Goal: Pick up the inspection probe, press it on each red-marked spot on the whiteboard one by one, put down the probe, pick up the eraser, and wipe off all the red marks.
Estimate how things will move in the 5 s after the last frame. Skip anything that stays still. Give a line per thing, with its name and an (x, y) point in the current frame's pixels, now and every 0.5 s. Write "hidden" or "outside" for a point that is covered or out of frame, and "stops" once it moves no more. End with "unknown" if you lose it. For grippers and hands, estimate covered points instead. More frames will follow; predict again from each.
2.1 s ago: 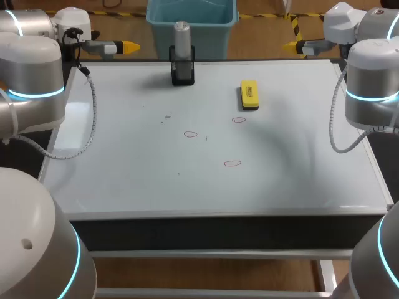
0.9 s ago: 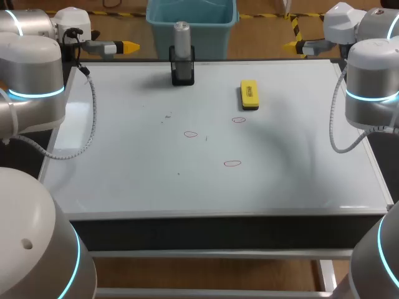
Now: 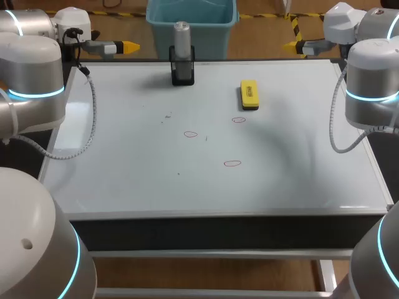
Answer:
robot's left gripper: (117, 39) (117, 39) (119, 37) (128, 29) (149, 24) (166, 27) (178, 30) (185, 33) (188, 34) stops

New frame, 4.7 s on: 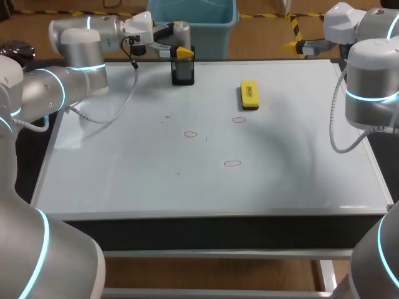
grey cylindrical inspection probe: (183, 51) (183, 49) (184, 46) (183, 40) (180, 28) (169, 22) (152, 33) (137, 48) (129, 59) (122, 63) (120, 65)
robot's left gripper: (190, 37) (190, 36) (191, 37) (191, 27) (187, 15) (179, 6) (159, 20) (145, 39) (140, 47) (128, 50) (127, 52)

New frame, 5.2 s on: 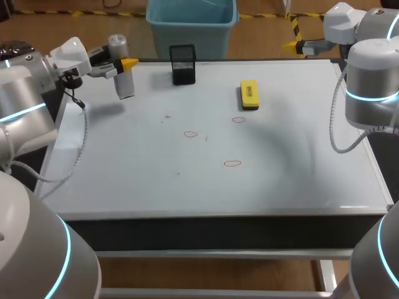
robot's right gripper: (302, 33) (295, 34) (269, 38) (261, 45) (260, 44) (255, 56) (259, 67) (256, 80) (257, 88) (254, 94) (251, 94)

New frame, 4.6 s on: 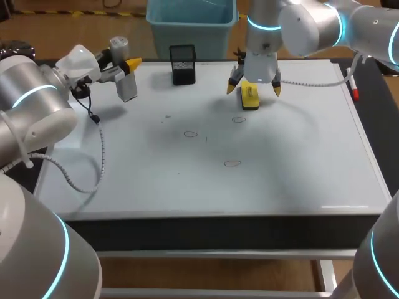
grey cylindrical inspection probe: (124, 69) (124, 69) (124, 69) (124, 69) (124, 69) (124, 69) (137, 69) (168, 71) (181, 82) (186, 93) (187, 97)
yellow whiteboard eraser: (249, 95) (252, 93) (256, 92) (286, 76) (309, 68) (316, 69) stops
robot's left gripper: (128, 54) (127, 54) (127, 54) (127, 54) (127, 54) (127, 54) (143, 51) (174, 57) (188, 68) (194, 78) (194, 84)
robot's right gripper: (254, 94) (251, 94) (256, 91) (285, 71) (314, 68) (319, 69) stops

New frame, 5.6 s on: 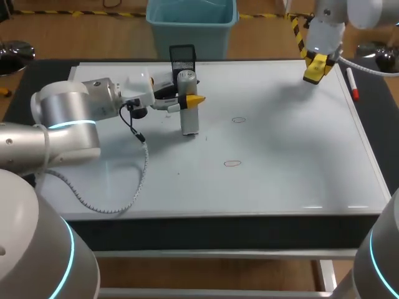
grey cylindrical inspection probe: (188, 102) (187, 101) (185, 99) (184, 98) (162, 87) (140, 76) (130, 73) (127, 72) stops
yellow whiteboard eraser: (316, 69) (316, 69) (316, 69) (316, 69) (316, 69) (316, 69) (316, 69) (315, 68) (290, 75) (251, 103) (219, 125)
robot's left gripper: (197, 89) (196, 93) (197, 93) (192, 84) (166, 70) (144, 60) (136, 59) (132, 57) stops
robot's right gripper: (319, 69) (319, 69) (319, 69) (319, 69) (319, 69) (319, 69) (319, 69) (319, 69) (290, 73) (249, 102) (216, 124)

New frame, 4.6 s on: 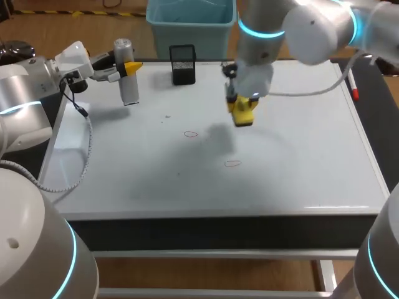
yellow whiteboard eraser: (243, 110) (213, 128) (192, 128) (190, 131) (191, 131) (206, 118) (221, 105) (240, 91) (271, 77) (295, 73) (301, 72)
robot's right gripper: (241, 109) (211, 125) (191, 125) (186, 128) (189, 130) (201, 124) (214, 112) (241, 89) (275, 76) (299, 74) (303, 73)

